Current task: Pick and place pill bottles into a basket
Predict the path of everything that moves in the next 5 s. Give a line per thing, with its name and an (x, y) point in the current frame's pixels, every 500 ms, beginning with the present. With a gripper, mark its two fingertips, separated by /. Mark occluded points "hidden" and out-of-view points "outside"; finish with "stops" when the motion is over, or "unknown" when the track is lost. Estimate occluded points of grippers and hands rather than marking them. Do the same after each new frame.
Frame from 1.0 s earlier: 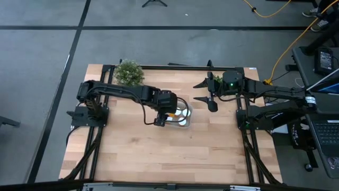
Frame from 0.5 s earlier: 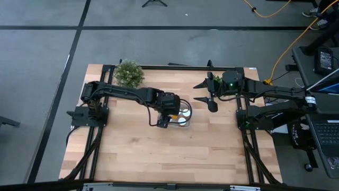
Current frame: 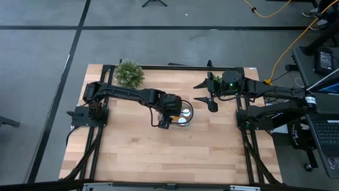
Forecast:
robot's left gripper: (174, 112)/(173, 119) (175, 115)/(174, 121) (175, 115)/(174, 122) (175, 116)/(174, 123) (174, 118)/(173, 124) (173, 116)/(171, 124) (178, 101)/(177, 111) (152, 73)/(153, 84) (127, 86)/(130, 94) (135, 108)/(133, 115) (138, 105)/(137, 113)
robot's right gripper: (194, 99)/(193, 88) (194, 99)/(194, 89) (194, 99)/(194, 89) (194, 100)/(194, 89) (194, 100)/(194, 90) (194, 100)/(194, 90) (195, 100)/(195, 90) (211, 100)/(211, 90) (216, 95)/(218, 86) stops

